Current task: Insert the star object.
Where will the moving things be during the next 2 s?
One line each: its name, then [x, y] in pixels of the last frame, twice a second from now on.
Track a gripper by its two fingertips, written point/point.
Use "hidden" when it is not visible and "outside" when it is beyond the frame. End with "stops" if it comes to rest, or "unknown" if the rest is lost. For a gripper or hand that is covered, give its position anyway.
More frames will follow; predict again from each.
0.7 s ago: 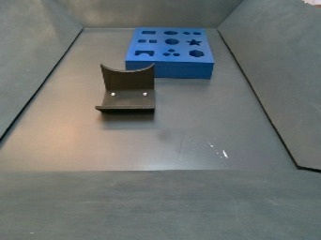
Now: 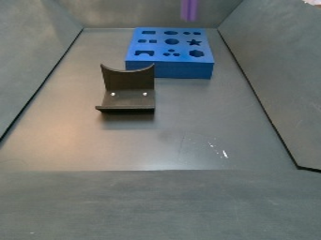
purple star peg: [189, 10] [195, 19] [197, 21] stops
robot gripper: outside outside outside [190, 3]/[207, 4] [187, 14]/[205, 15]

